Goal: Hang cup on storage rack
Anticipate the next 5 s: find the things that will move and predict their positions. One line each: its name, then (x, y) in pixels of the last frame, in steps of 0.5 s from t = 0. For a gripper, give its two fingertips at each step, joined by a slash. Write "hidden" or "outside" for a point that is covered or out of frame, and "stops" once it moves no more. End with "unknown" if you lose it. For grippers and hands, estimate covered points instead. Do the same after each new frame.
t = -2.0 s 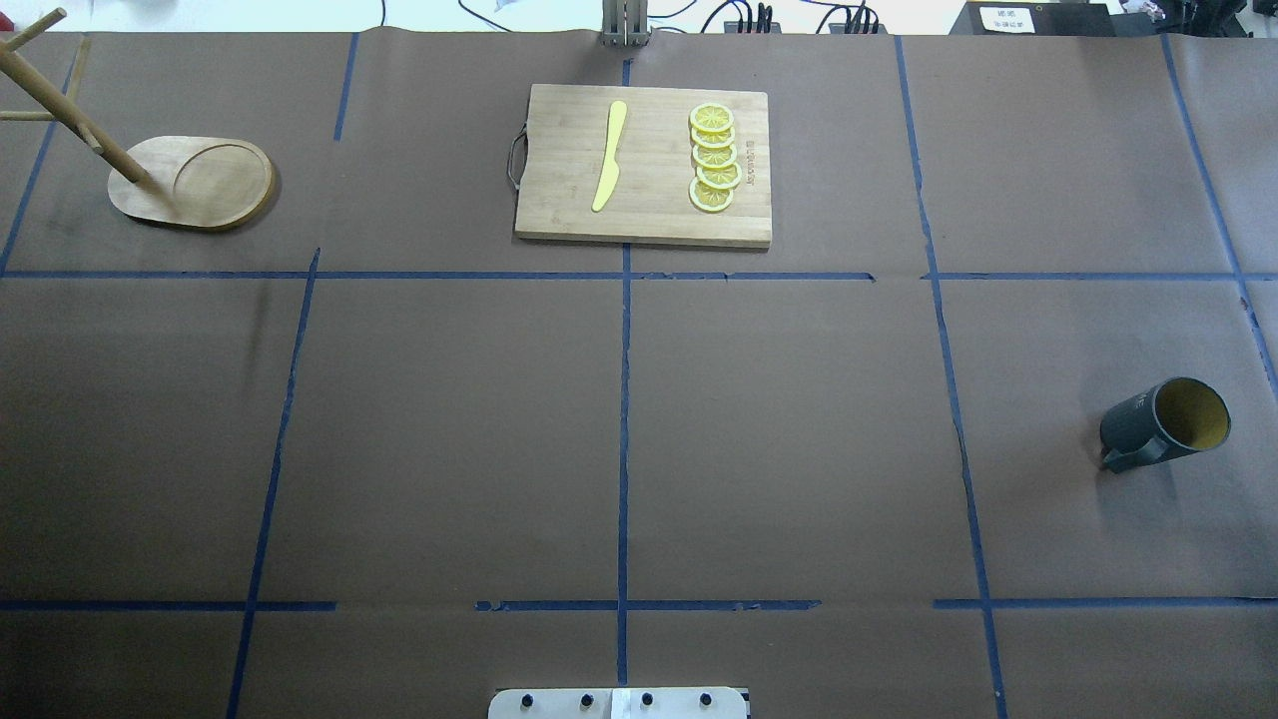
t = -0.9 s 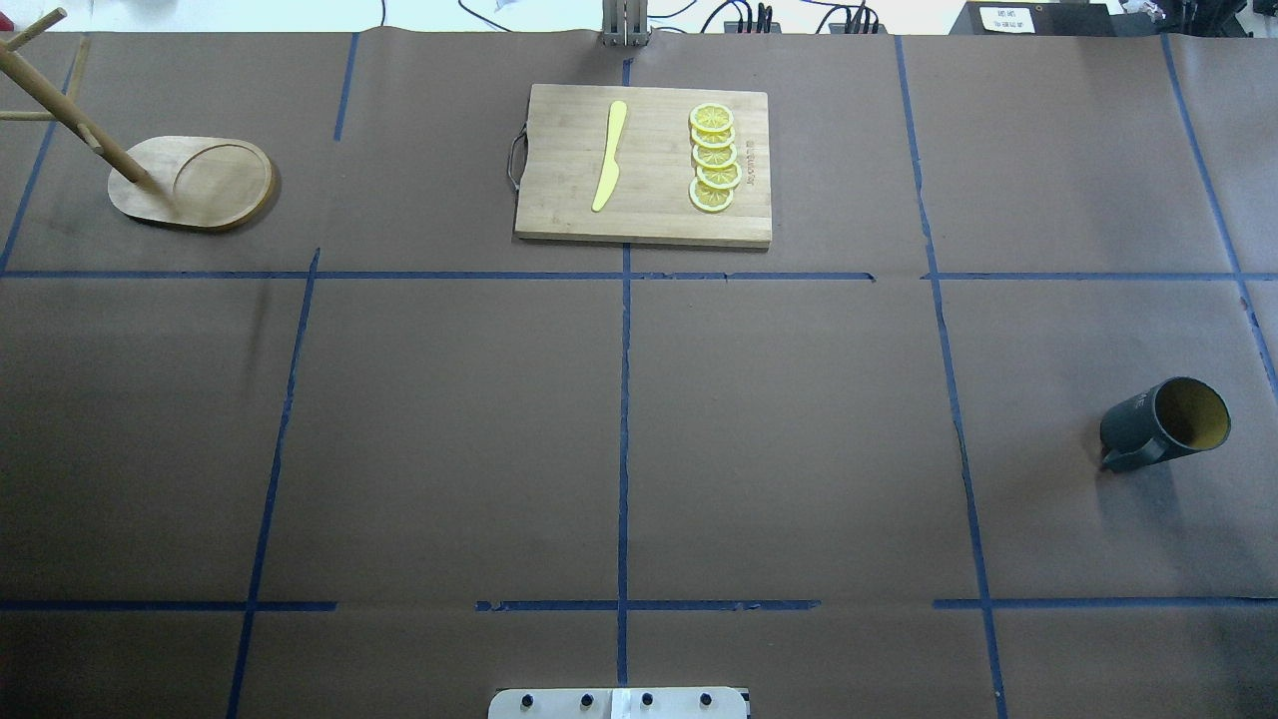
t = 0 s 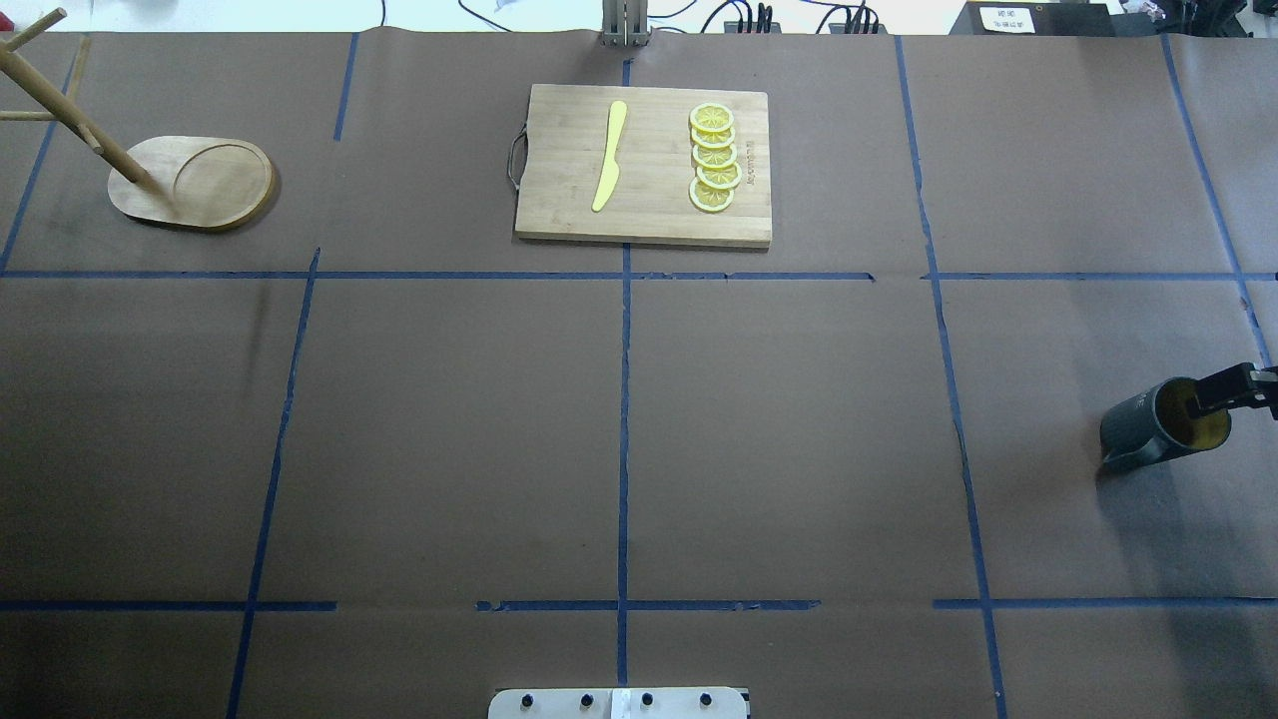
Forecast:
dark teal cup: (1164, 423) (1162, 424) (1126, 413) (1015, 373) (750, 341) (627, 328) (615, 332) stops
robot's left gripper: outside outside outside outside outside outside outside outside (205, 219)/(263, 265) (431, 258)/(484, 313) (503, 283)/(547, 338)
robot's right gripper: (1201, 412)/outside (1185, 427)/(1243, 428) (1185, 417)/(1189, 417) (989, 357)/(993, 357) (748, 335)/(751, 335) (660, 328)/(664, 329) (655, 335)/(659, 336) (650, 287)/(704, 300) (802, 214)/(884, 245) (875, 192)/(957, 219) (918, 198)/(1001, 218)

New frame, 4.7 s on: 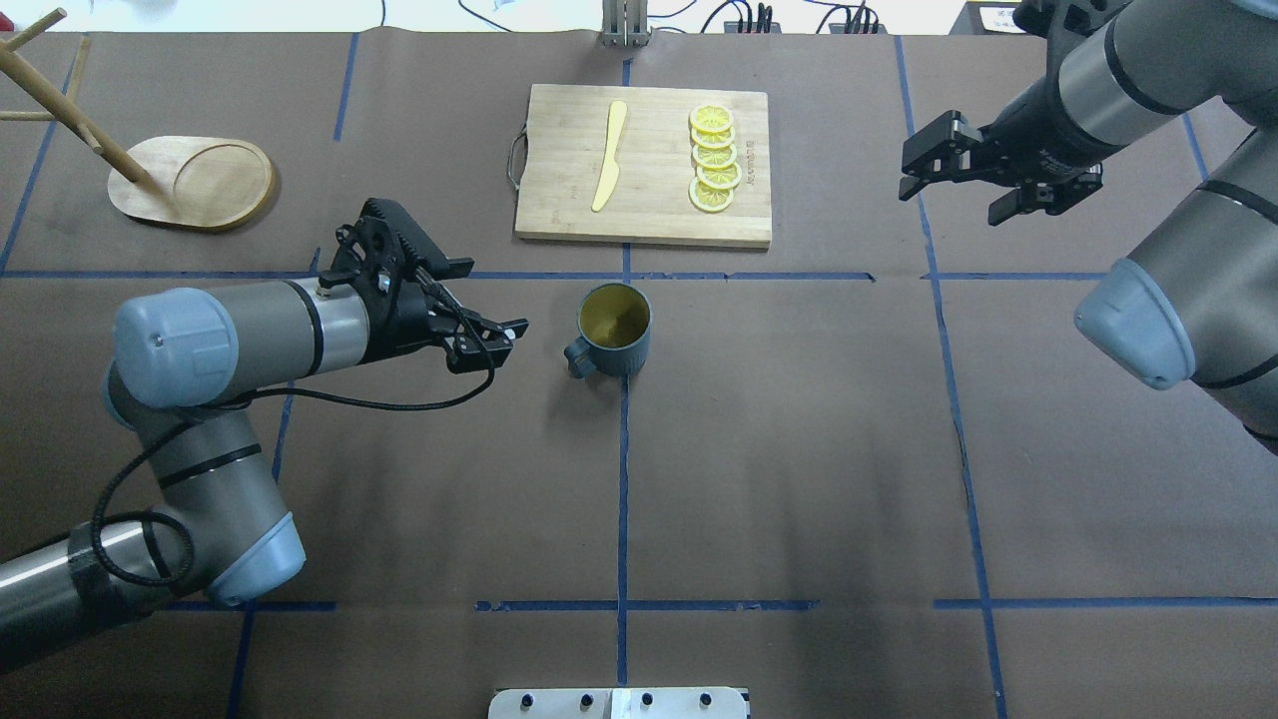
dark teal cup: (611, 332) (611, 332) (611, 332) (611, 332) (611, 332) (611, 330) (611, 328) (611, 319) (580, 276) (470, 160) (341, 68)
robot's left gripper: (473, 271)/(522, 326) (514, 297)/(556, 352) (540, 343)/(581, 399) (553, 342)/(594, 394) (558, 342)/(595, 387) (564, 347)/(591, 380) (566, 349)/(587, 374) (575, 353)/(585, 365) (549, 309)/(560, 317) (468, 216)/(478, 216) (351, 122)/(356, 111)
robot's right gripper: (903, 193)/(986, 216) (920, 199)/(1003, 218) (921, 201)/(1004, 220) (921, 201)/(1004, 220) (921, 201)/(1004, 220) (921, 202)/(1004, 220) (921, 203)/(1003, 222) (920, 205)/(1003, 223) (923, 206)/(1005, 224) (927, 208)/(1010, 226) (935, 207)/(1018, 225)

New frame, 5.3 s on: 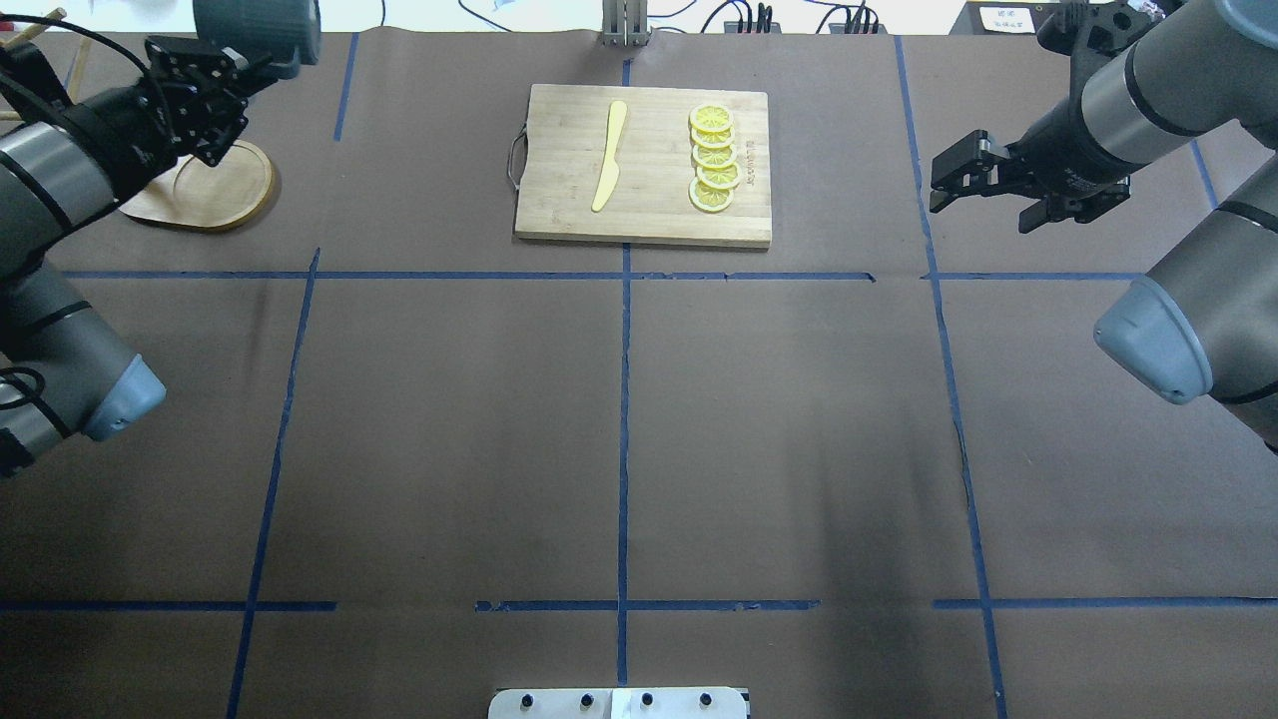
dark teal cup: (258, 26) (165, 5) (152, 4) (120, 7) (102, 18) (85, 28) (75, 34) (70, 37) stops
robot's left gripper: (285, 76)/(282, 60) (180, 2)/outside (156, 4)/outside outside (110, 23)/(93, 3) (95, 39)/(79, 21) (80, 52)/(64, 33) (83, 73)/(51, 36) (82, 96)/(8, 13) (39, 150)/outside outside
robot's right gripper: (937, 206)/(1020, 224) (937, 205)/(1020, 224) (936, 204)/(1019, 222) (936, 204)/(1019, 222) (936, 204)/(1019, 222) (940, 206)/(1024, 224) (942, 207)/(1026, 226) (939, 206)/(1023, 225) (938, 205)/(1022, 224) (944, 207)/(1029, 225) (984, 209)/(1070, 225)

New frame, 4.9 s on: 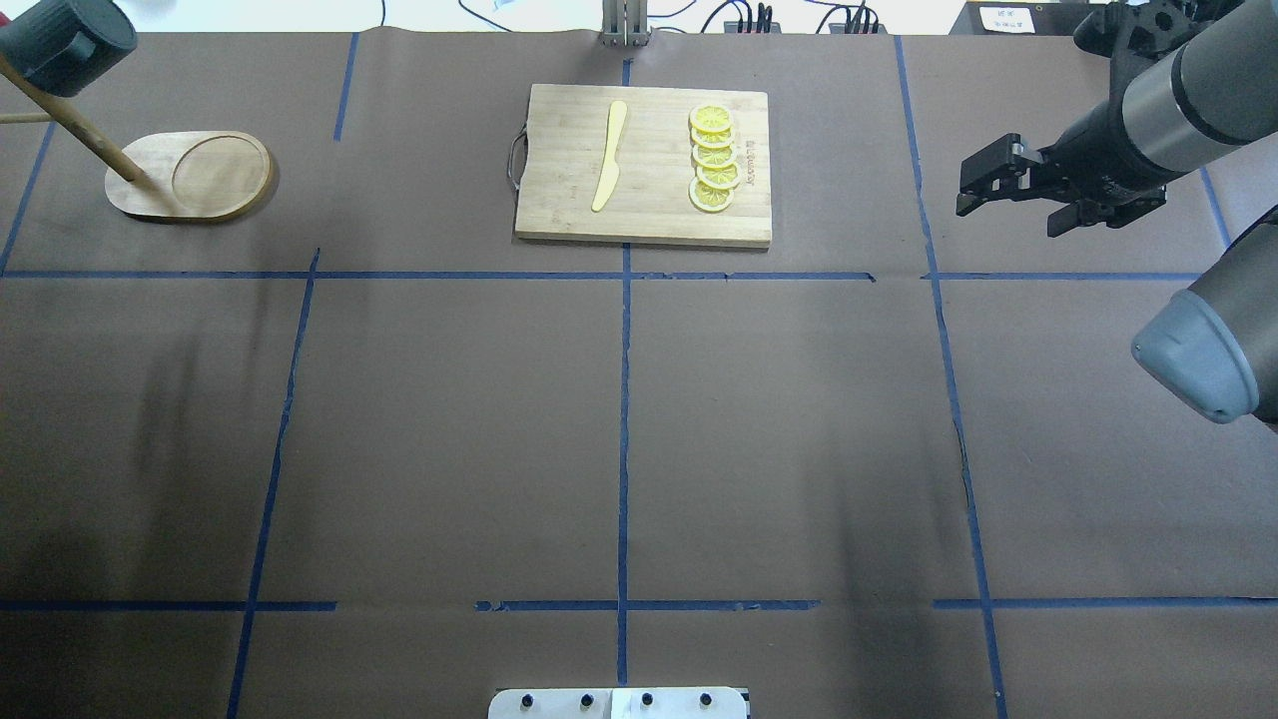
robot's right gripper: (965, 209)/(1050, 228) (1079, 222)/(1167, 225) (1242, 262)/outside outside outside outside outside outside outside stops

